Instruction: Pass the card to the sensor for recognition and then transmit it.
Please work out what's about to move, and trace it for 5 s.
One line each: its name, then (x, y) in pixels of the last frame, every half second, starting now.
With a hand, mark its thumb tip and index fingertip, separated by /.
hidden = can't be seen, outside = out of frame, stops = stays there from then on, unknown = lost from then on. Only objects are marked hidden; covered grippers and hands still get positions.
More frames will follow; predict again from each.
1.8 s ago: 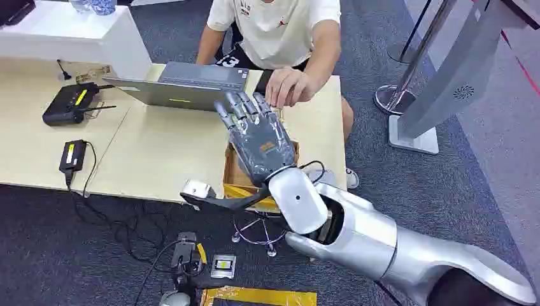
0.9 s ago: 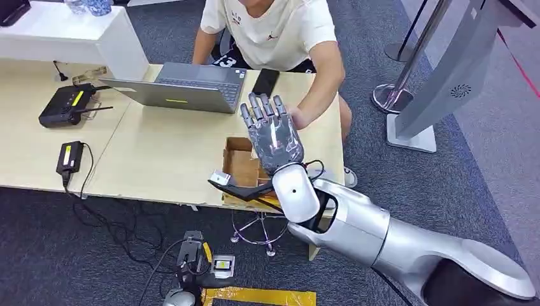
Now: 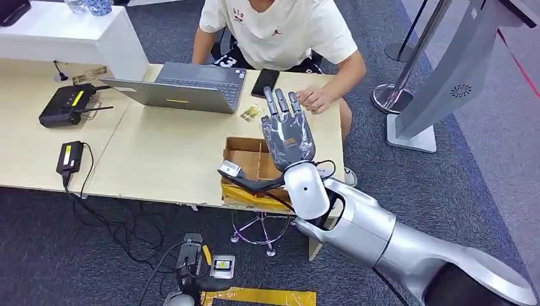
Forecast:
translucent gold-patterned card: hidden hidden hidden hidden hidden hidden hidden hidden hidden (337, 112) (312, 112)
right robot hand: (272, 129)/(265, 119) (288, 140)/(282, 130) (317, 152)/(314, 143) (323, 161)/(321, 151) (316, 171)/(314, 162) (312, 179)/(310, 171) (314, 183)/(313, 176) (322, 168)/(322, 159) (330, 148)/(333, 135) (339, 127)/(344, 112) (312, 123)/(313, 109)
left robot hand: (229, 285)/(196, 274) (229, 287)/(194, 276) (225, 289)/(192, 278) (220, 289)/(187, 278) (217, 288)/(184, 278) (215, 287)/(183, 277) (217, 285)/(184, 276) (216, 286)/(184, 276) (215, 286)/(183, 277) (214, 287)/(183, 277) (216, 282)/(187, 273)
human hand: (300, 99)/(298, 101) (303, 110)/(305, 120) (304, 112)/(304, 119) (305, 112)/(304, 119) (305, 112)/(304, 120) (304, 112)/(303, 120) (304, 112)/(302, 120) (300, 109)/(300, 119) (295, 106)/(299, 118) (290, 102)/(297, 116) (281, 103)/(287, 115)

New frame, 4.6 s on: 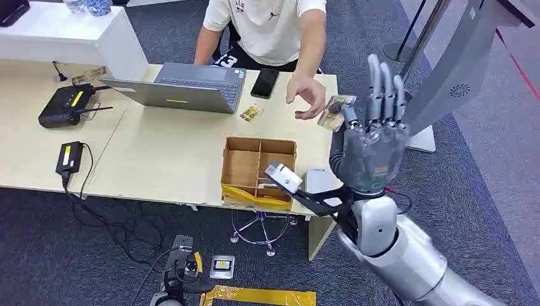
translucent gold-patterned card: (337, 112) (305, 112) (274, 111) (265, 112) (287, 114) (305, 119) (305, 128) stops
right robot hand: (341, 123)/(346, 107) (305, 123)/(305, 110) (269, 123)/(265, 113) (266, 121)/(259, 105) (312, 118)/(307, 83) (333, 129)/(328, 82) (267, 183)/(255, 146) (233, 200)/(216, 151) (226, 201)/(208, 160) (245, 193)/(233, 160) (253, 188)/(243, 158)
left robot hand: (214, 287)/(183, 277) (217, 281)/(188, 271) (220, 274)/(193, 266) (224, 275)/(198, 266) (231, 287)/(203, 275) (235, 295)/(206, 281) (232, 286)/(201, 273) (233, 279)/(200, 267) (238, 272)/(204, 260) stops
human hand: (289, 101)/(296, 116) (279, 103)/(284, 115) (268, 105)/(273, 115) (269, 107)/(272, 115) (287, 110)/(287, 119) (301, 115)/(300, 124) (303, 124)/(303, 134) stops

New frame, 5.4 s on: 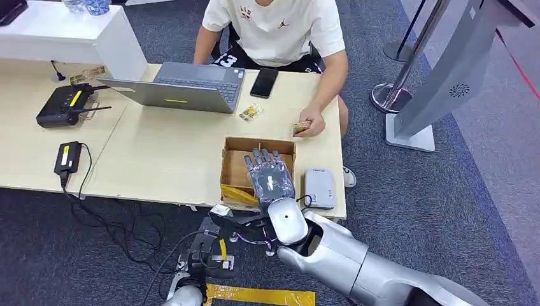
translucent gold-patterned card: (301, 128) (301, 128) (301, 128) (301, 128) (297, 130) (288, 134) (282, 137) (282, 137) hidden hidden hidden
right robot hand: (256, 186)/(246, 157) (262, 185)/(254, 161) (265, 183)/(259, 166) (268, 182)/(263, 170) (271, 181)/(266, 170) (273, 179)/(270, 169) (277, 177)/(274, 168) (282, 167)/(278, 157) (274, 143)/(270, 131) (263, 118)/(259, 101) (261, 97)/(257, 74)
human hand: (300, 123)/(299, 134) (300, 123)/(299, 134) (300, 123)/(299, 134) (299, 123)/(298, 134) (295, 123)/(296, 134) (294, 126)/(300, 140) (300, 128)/(308, 142) (302, 128)/(309, 139) (294, 118)/(298, 129) (283, 107)/(284, 117) (278, 98)/(275, 108)

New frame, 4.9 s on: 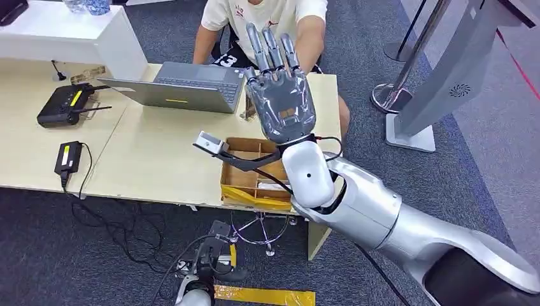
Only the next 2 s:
translucent gold-patterned card: (254, 105) (279, 100) (291, 117) (281, 161) (274, 180)
right robot hand: (254, 97)/(250, 77) (289, 98)/(285, 65) (348, 110)/(355, 64) (448, 159)/(471, 115) (513, 208)/(537, 175)
left robot hand: (246, 275)/(214, 261) (245, 278)/(214, 263) (240, 285)/(210, 269) (224, 294)/(196, 279) (208, 298)/(185, 286)
human hand: (275, 97)/(273, 107) (287, 101)/(284, 110) (294, 117)/(293, 124) (282, 152)/(283, 159) (264, 173)/(261, 181)

